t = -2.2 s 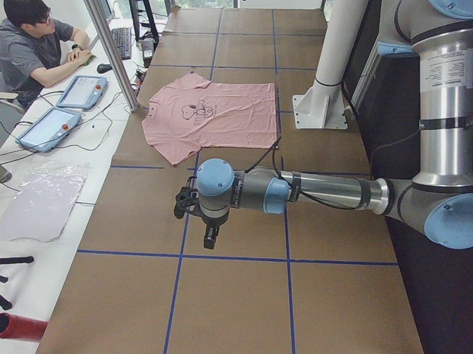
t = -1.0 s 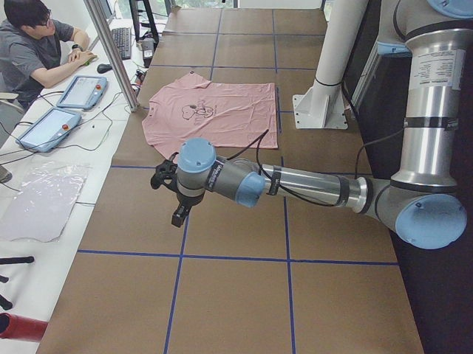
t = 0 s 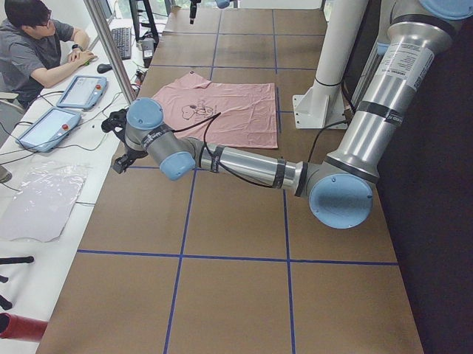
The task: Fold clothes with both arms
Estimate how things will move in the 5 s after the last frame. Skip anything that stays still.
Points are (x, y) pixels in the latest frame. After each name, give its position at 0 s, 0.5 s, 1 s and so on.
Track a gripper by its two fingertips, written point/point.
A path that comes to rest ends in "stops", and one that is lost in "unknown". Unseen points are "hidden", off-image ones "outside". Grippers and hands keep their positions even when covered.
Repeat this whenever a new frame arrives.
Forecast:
robot's left gripper: (124, 170)/(144, 154) (135, 164)/(154, 149) (137, 164)/(156, 149) (138, 163)/(157, 148) (139, 163)/(157, 149) (140, 164)/(158, 150) (141, 165)/(159, 150) (143, 166)/(162, 152) stops
robot's right gripper: (192, 26)/(192, 20) (185, 50)/(187, 44) (188, 69)/(190, 64) (191, 74)/(193, 70) stops

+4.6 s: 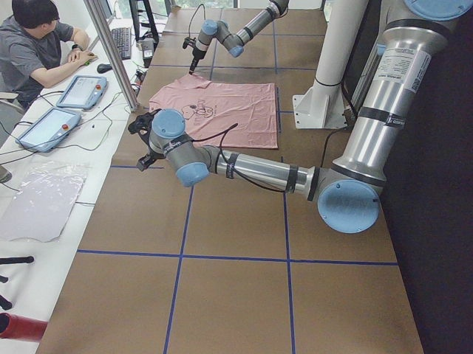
robot's left gripper: (146, 166)/(165, 152) (147, 167)/(166, 153) (148, 168)/(167, 153) (148, 168)/(167, 153) (149, 168)/(167, 153) (151, 168)/(169, 154) (158, 157)/(169, 142) (167, 154)/(171, 141) (171, 163)/(174, 153) (174, 165)/(177, 156) (174, 166)/(176, 158)
robot's right gripper: (191, 75)/(192, 72) (191, 75)/(192, 73) (189, 74)/(189, 74) (186, 76)/(187, 76) (185, 84)/(185, 83) (181, 85)/(186, 79) (176, 65)/(180, 57) (185, 45)/(185, 39) stops

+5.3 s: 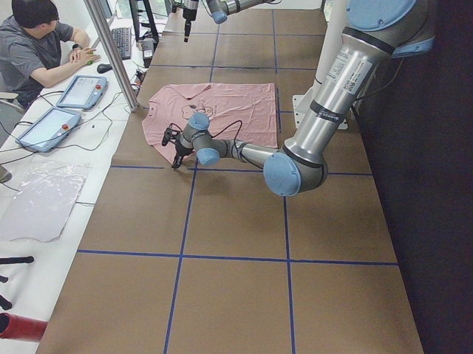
robot's left gripper: (174, 167)/(176, 159) (174, 165)/(175, 162) (172, 157)/(172, 156) (172, 134)/(172, 134) (176, 121)/(176, 121) (185, 121)/(185, 120) (192, 116)/(196, 106) (208, 116)/(213, 104) (235, 124)/(239, 110) (262, 141)/(263, 128) (270, 148)/(269, 140)
robot's right gripper: (186, 44)/(187, 38) (186, 44)/(187, 38) (186, 43)/(187, 38) (186, 43)/(187, 38) (186, 43)/(186, 38) (187, 42)/(187, 37) (192, 46)/(193, 41) (220, 60)/(223, 55) (252, 70)/(255, 66) (263, 75)/(266, 71) (264, 75)/(267, 71)

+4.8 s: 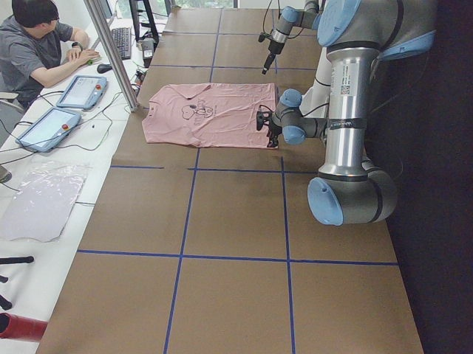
robot's left gripper: (268, 147)/(268, 136) (271, 150)/(271, 142) (273, 149)/(272, 143) (275, 149)/(275, 144) (276, 146)/(276, 145) (276, 144)/(276, 144) (277, 140)/(277, 140) (277, 139)/(277, 138) stops
robot's right gripper: (263, 75)/(266, 71) (264, 75)/(267, 71) (264, 75)/(267, 71) (264, 75)/(267, 71) (264, 75)/(267, 71) (266, 78)/(269, 73) (271, 84)/(273, 79) (272, 86)/(274, 81) (273, 87)/(274, 83) stops

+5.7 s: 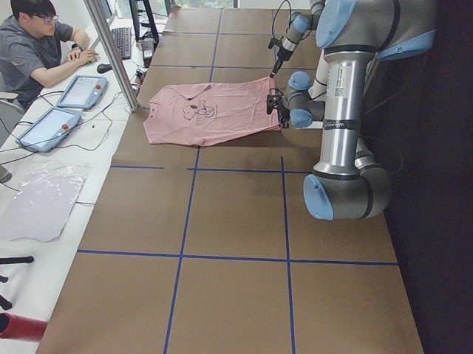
pink T-shirt: (212, 112) (228, 108) (226, 111) (222, 114) (217, 116) (214, 116) stops
robot's left gripper: (281, 125)/(281, 125) (292, 91)/(292, 90) (279, 90)/(279, 90) (245, 100)/(245, 100) (216, 111)/(216, 111) (192, 130)/(192, 130) (179, 142)/(183, 135) (191, 136)/(198, 123) (228, 138)/(230, 124) (243, 139)/(244, 131) (245, 143)/(245, 135)
robot's right gripper: (271, 77)/(271, 77) (280, 47)/(280, 47) (270, 48)/(270, 48) (242, 53)/(242, 53) (216, 60)/(216, 60) (194, 73)/(194, 72) (184, 75)/(186, 71) (186, 72)/(190, 63) (188, 69)/(192, 60) stops

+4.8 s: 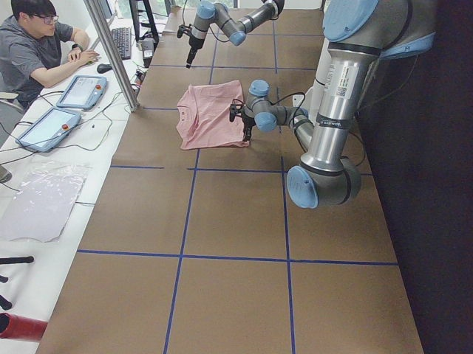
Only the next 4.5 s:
pink T-shirt: (213, 117) (213, 117) (213, 117) (211, 117) (206, 122) (195, 129) (185, 134) stops
robot's left gripper: (244, 141)/(245, 133) (245, 144)/(246, 136) (248, 143)/(248, 138) (246, 144)/(246, 143) (221, 153)/(221, 153) (172, 164)/(172, 164) (140, 159)/(140, 158) (138, 164)/(145, 158) (139, 163)/(150, 151) (139, 159)/(151, 147)
robot's right gripper: (188, 69)/(192, 60) (188, 69)/(192, 60) (188, 69)/(192, 60) (188, 69)/(192, 60) (188, 69)/(192, 60) (188, 69)/(192, 60) (188, 69)/(192, 60) (192, 77)/(197, 70) (202, 96)/(207, 90) (210, 107)/(214, 101)

